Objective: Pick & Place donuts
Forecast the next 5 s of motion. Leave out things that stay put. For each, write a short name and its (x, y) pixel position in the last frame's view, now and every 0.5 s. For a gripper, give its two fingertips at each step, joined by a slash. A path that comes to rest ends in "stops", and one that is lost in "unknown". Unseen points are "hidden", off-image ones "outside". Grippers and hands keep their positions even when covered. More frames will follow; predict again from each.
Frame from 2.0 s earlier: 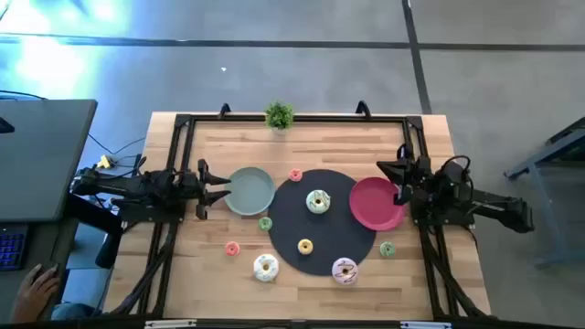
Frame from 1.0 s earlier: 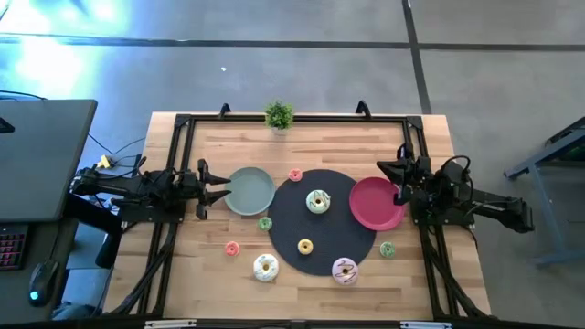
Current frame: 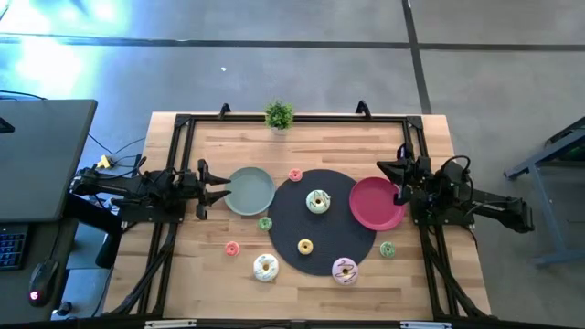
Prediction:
robot's left gripper: (231, 183)/(231, 192) (231, 183)/(231, 192) (231, 183)/(231, 192) (231, 183)/(231, 192) (232, 187)/(231, 196) (228, 174)/(229, 182) (234, 171)/(235, 179) (242, 169)/(245, 178) stops
robot's right gripper: (378, 164)/(378, 164) (378, 164)/(378, 164) (378, 164)/(378, 164) (378, 164)/(378, 164) (378, 163)/(378, 163) (379, 163)/(379, 163) (375, 165)/(376, 162) (355, 171)/(356, 163) (320, 191)/(321, 184) (316, 197)/(317, 190) (318, 197)/(319, 194)

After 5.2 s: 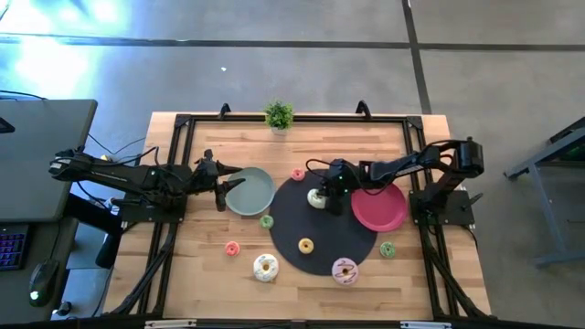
large mint striped donut: (319, 197) (340, 194) (361, 191) hidden hidden (363, 189) stops
large lilac striped donut: (345, 271) (345, 271) (345, 271) (345, 271) (345, 271) (345, 271) (345, 271) (349, 274) (353, 279) (352, 280) (350, 271)
small yellow donut: (306, 246) (306, 245) (305, 245) (305, 245) (305, 245) (305, 245) (306, 246) (310, 252) (312, 257) stops
small green donut: (266, 221) (266, 221) (266, 221) (266, 221) (266, 221) (266, 221) (266, 223) (268, 229) (270, 235) stops
robot's right gripper: (317, 194)/(317, 193) (354, 177)/(354, 176) (374, 186)/(374, 186) (358, 186)/(362, 180) (342, 213)/(343, 205) (341, 260)/(339, 252) (342, 272)/(340, 264) (346, 277)/(344, 268) (350, 275)/(347, 264) (352, 277)/(349, 266) (351, 275)/(350, 272)

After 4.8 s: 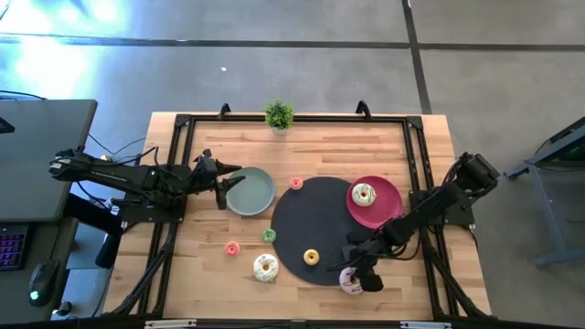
large mint striped donut: (364, 194) (364, 194) (364, 194) (357, 187) (348, 186) (340, 188) stops
large lilac striped donut: (352, 281) (348, 256) (384, 194) (377, 189) (369, 190) (361, 191) stops
magenta plate: (375, 202) (375, 202) (375, 202) (367, 196) (356, 195) (350, 196) stops
robot's left gripper: (242, 168)/(245, 176) (242, 166)/(245, 174) (242, 165)/(245, 173) (242, 165)/(245, 173) (242, 165)/(245, 173) (243, 167)/(245, 175) (247, 182)/(248, 191) (248, 184)/(248, 192) (264, 230)/(261, 239) (272, 251)/(268, 259) (269, 255)/(265, 263)
robot's right gripper: (352, 279)/(349, 270) (350, 250)/(350, 249) (388, 189)/(388, 188) (383, 187)/(383, 186) (372, 189)/(374, 187) (364, 189)/(369, 184) (365, 182)/(370, 177) (338, 189)/(340, 181) (320, 214)/(321, 206) (308, 216)/(308, 207) (309, 218)/(309, 209)

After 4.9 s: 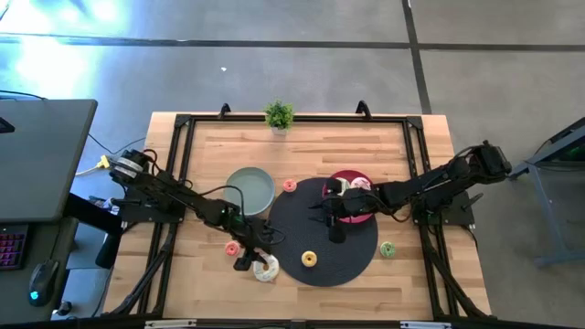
large white sprinkled donut: (266, 267) (272, 265) (296, 245) (300, 240) (302, 239) (303, 239) (304, 238) (306, 237) (330, 207) (344, 205) (347, 207)
robot's left gripper: (270, 256)/(266, 263) (270, 258)/(270, 258) (300, 236)/(300, 237) (299, 232)/(299, 232) (303, 231)/(303, 231) (302, 232)/(302, 232) (303, 231)/(303, 231) (306, 226)/(305, 229) (307, 206)/(307, 215) stops
robot's right gripper: (309, 219)/(309, 210) (312, 230)/(309, 221) (315, 247)/(311, 239) (315, 240)/(311, 233) (316, 244)/(312, 237) (314, 243)/(310, 236) (312, 240)/(309, 232) (312, 236)/(311, 234) (331, 206)/(331, 205) (349, 208)/(349, 207) (351, 217)/(351, 209)

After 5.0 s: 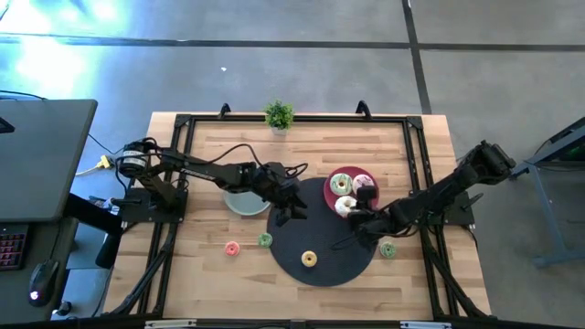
small pink donut: hidden (290, 186) (290, 186) (290, 186) (290, 186) (289, 186) (284, 181) (258, 181) hidden hidden (255, 178)
robot's left gripper: (307, 208)/(306, 217) (296, 210)/(293, 220) (266, 180)/(266, 193) (268, 179)/(269, 191) (287, 182)/(290, 192) (290, 184)/(292, 193) (285, 184)/(285, 184) (258, 183)/(258, 183) (252, 175)/(254, 180) (258, 172)/(262, 181) (262, 169)/(266, 179)
robot's right gripper: (351, 217)/(351, 209) (342, 223)/(341, 213) (321, 257)/(318, 246) (312, 267)/(308, 256) (311, 266)/(308, 255) (312, 265)/(309, 255) (312, 264)/(309, 254) stops

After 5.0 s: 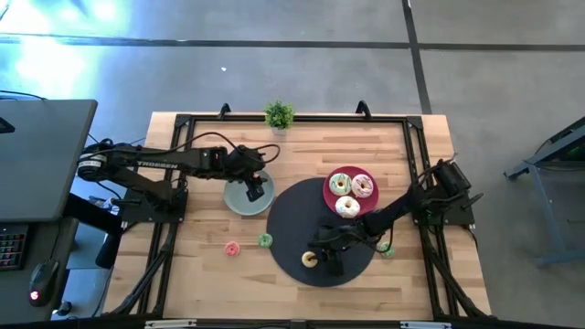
small yellow donut: (309, 260) (284, 229) (264, 203) (263, 195) stops
small green donut: (265, 239) (265, 238) (264, 238) (264, 238) (264, 238) (264, 238) (264, 238) (264, 238) (264, 238) (263, 231) (261, 221)
robot's left gripper: (262, 169)/(266, 179) (257, 155)/(262, 165) (244, 136)/(250, 146) (242, 141)/(248, 151) (244, 146)/(249, 156) (245, 188)/(246, 198) (256, 217)/(256, 227) (264, 227)/(265, 237) (263, 228)/(264, 237) (267, 220)/(267, 220) (253, 203)/(254, 206)
robot's right gripper: (311, 260)/(310, 250) (299, 251)/(299, 251) (264, 197)/(264, 197) (266, 185)/(266, 185) (262, 187)/(263, 182) (267, 197)/(268, 191) (291, 184)/(291, 177) (319, 201)/(318, 194) (328, 227)/(328, 220) (323, 228)/(322, 221) (323, 229)/(321, 221)

